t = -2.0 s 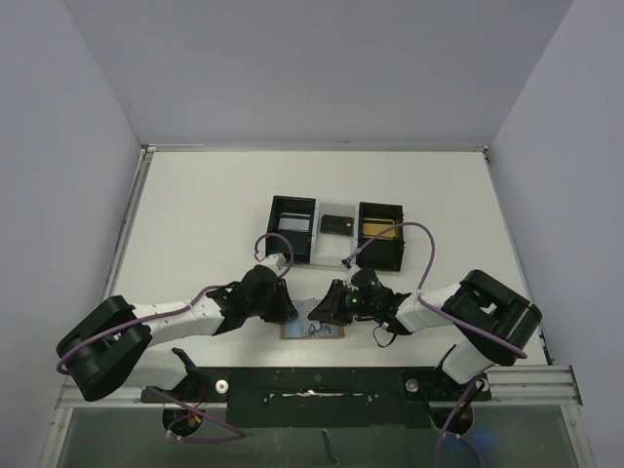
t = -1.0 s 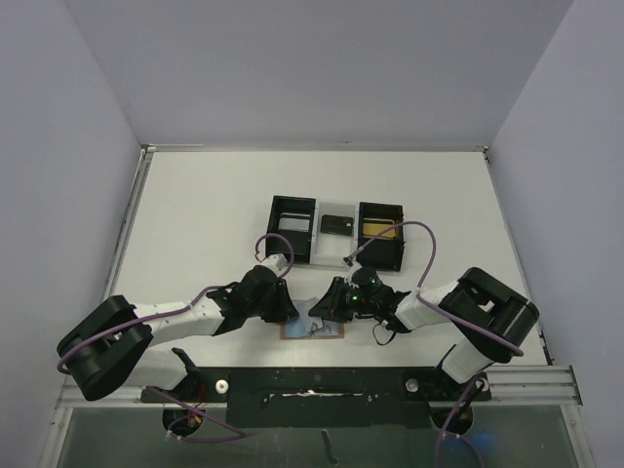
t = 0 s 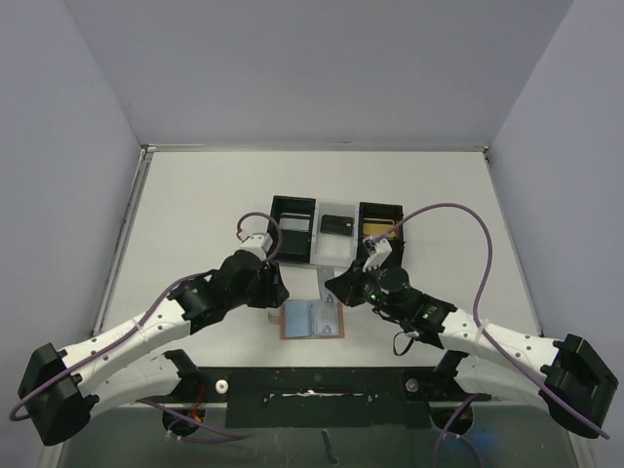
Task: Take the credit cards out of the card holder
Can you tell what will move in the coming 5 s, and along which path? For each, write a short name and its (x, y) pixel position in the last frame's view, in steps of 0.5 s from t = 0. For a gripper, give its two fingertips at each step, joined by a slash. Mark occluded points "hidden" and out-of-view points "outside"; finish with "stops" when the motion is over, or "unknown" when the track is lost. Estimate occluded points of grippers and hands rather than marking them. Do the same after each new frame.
silver credit card: (327, 286) (318, 257) (310, 232) hidden hidden hidden hidden hidden hidden hidden hidden
robot's left gripper: (276, 293)/(288, 294) (218, 262)/(248, 257) (206, 262)/(236, 255) (204, 260)/(233, 252) (204, 259)/(233, 251) (204, 259)/(233, 251) (204, 259)/(233, 252) stops
robot's right gripper: (325, 283)/(325, 283) (316, 260)/(316, 260) (299, 221)/(299, 221) (284, 210)/(284, 210) (287, 212)/(287, 212) (290, 214)/(290, 214) (292, 213)/(292, 213) (295, 218)/(295, 214) (294, 225)/(295, 214) (290, 231)/(295, 213) (288, 213)/(303, 193)

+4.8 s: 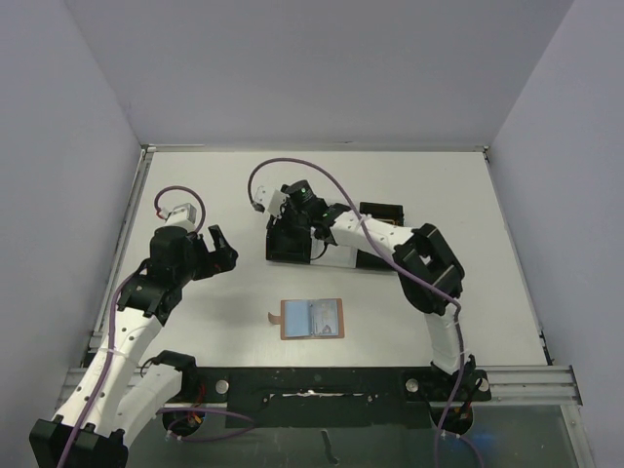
robot's left gripper: (208, 260)/(236, 253) (211, 259)/(240, 253) (228, 256)/(251, 254) (281, 281)/(294, 283) (303, 299)/(314, 299) (302, 305)/(311, 303) (308, 313)/(317, 312) (313, 316)/(321, 315) (314, 316)/(315, 316) stops
robot's right gripper: (286, 224)/(294, 205) (304, 213)/(334, 196) (329, 256)/(355, 252) (331, 297)/(346, 301) (329, 309)/(338, 312) (320, 310)/(326, 312) (321, 312)/(326, 313) stops

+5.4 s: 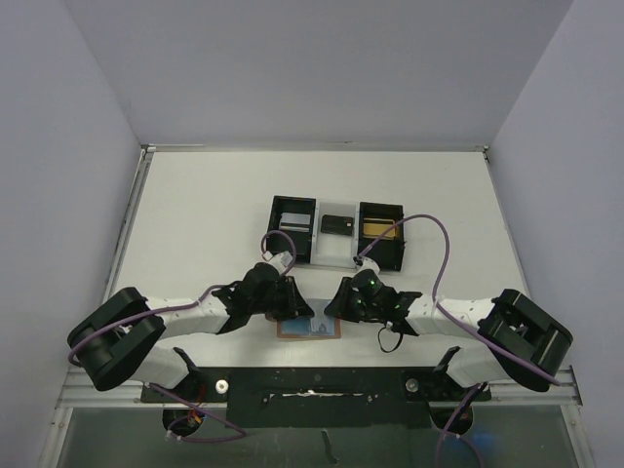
silver credit card: (320, 317) (316, 316) (311, 316) (310, 316) (310, 316) (308, 315) (306, 314) (305, 314) (302, 310) (297, 299) (279, 291)
robot's left gripper: (314, 314)/(314, 314) (310, 312)/(310, 312) (305, 313)/(305, 313) (304, 314)/(304, 314) (303, 314)/(305, 314) (306, 315)/(308, 314) (301, 313)/(301, 313) (302, 313)/(302, 313) (305, 316)/(307, 316) (297, 301)/(297, 301) (279, 295)/(279, 295)
robot's right gripper: (325, 312)/(328, 313) (324, 311)/(327, 312) (325, 311)/(327, 312) (315, 308)/(321, 309) (310, 311)/(318, 312) (311, 311)/(318, 312) (313, 311)/(320, 313) (308, 310)/(314, 311) (308, 313)/(311, 315) (323, 304)/(328, 305) (312, 299)/(320, 300)

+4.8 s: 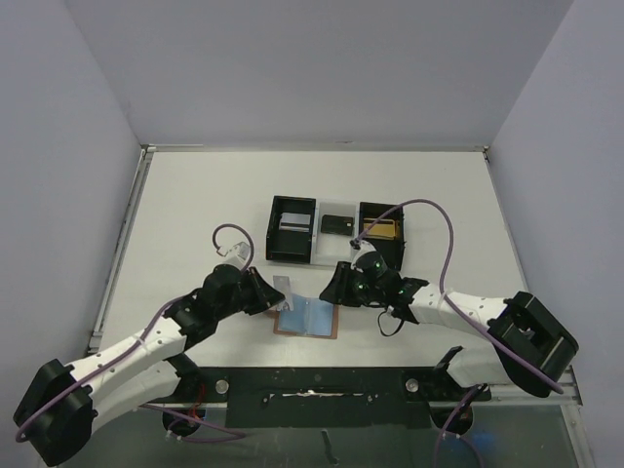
silver credit card: (283, 293) (273, 288) (278, 284) (295, 287) (303, 287) (305, 287) (306, 287) (315, 278) (318, 260) (312, 238) hidden
robot's left gripper: (284, 296)/(284, 296) (272, 290)/(272, 290) (275, 289)/(275, 289) (296, 290)/(296, 290) (305, 290)/(305, 290) (304, 289)/(304, 289) (303, 291)/(304, 293) (285, 275)/(297, 280) (250, 253)/(271, 256) (206, 253)/(229, 247) (195, 252)/(219, 244)
robot's right gripper: (320, 297)/(326, 298) (301, 303)/(309, 304) (302, 292)/(316, 292) (323, 278)/(342, 276) (311, 286)/(319, 281) (304, 288)/(305, 286) (305, 290)/(305, 290) (314, 282)/(314, 282) (316, 266)/(316, 266) (314, 247)/(314, 247) (294, 215)/(294, 215)

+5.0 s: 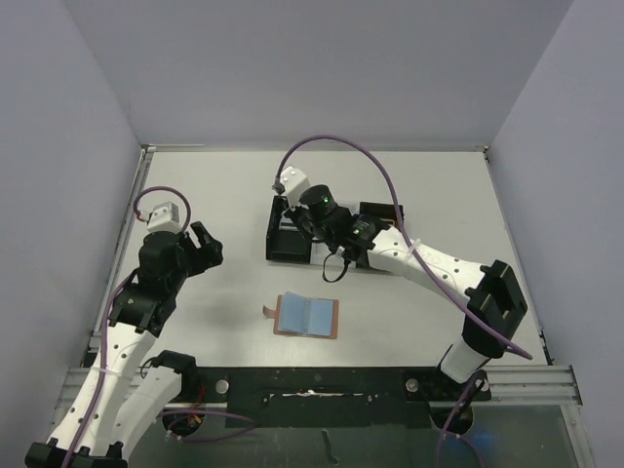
robot's left gripper: (196, 252)/(220, 244) (186, 252)/(211, 242) (185, 252)/(209, 242) (183, 252)/(207, 242) (182, 252)/(207, 242) (185, 252)/(209, 242) (186, 252)/(210, 243) (187, 253)/(211, 243) (188, 253)/(212, 244) (193, 253)/(216, 245) (232, 255)/(251, 254)
robot's right gripper: (295, 215)/(295, 215) (285, 212)/(285, 212) (287, 214)/(287, 214) (293, 215)/(293, 215) (296, 215)/(296, 215) (297, 217)/(298, 214) (297, 223)/(301, 210) (294, 228)/(302, 211) (289, 218)/(298, 206) (293, 209)/(308, 201) (321, 256)/(338, 256)

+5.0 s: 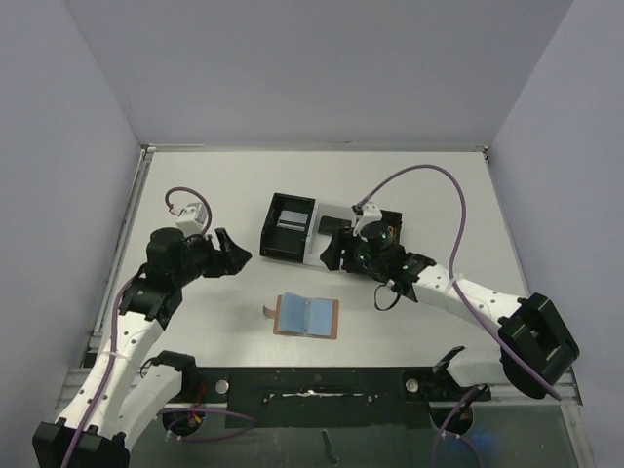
robot's left gripper: (231, 255)/(251, 254) (275, 295)/(291, 297) (282, 305)/(294, 306) (285, 310)/(290, 311) (289, 316)/(289, 316) (290, 315)/(290, 315) (290, 314)/(290, 314) (282, 313)/(291, 314) (277, 316)/(291, 317) (271, 307)/(288, 307) (269, 308)/(286, 307)
robot's right gripper: (321, 255)/(338, 255) (323, 294)/(334, 295) (320, 301)/(329, 304) (324, 311)/(332, 314) (321, 314)/(323, 315) (310, 310)/(310, 310) (304, 308)/(304, 308) (313, 305)/(321, 308) (317, 312)/(319, 313) stops

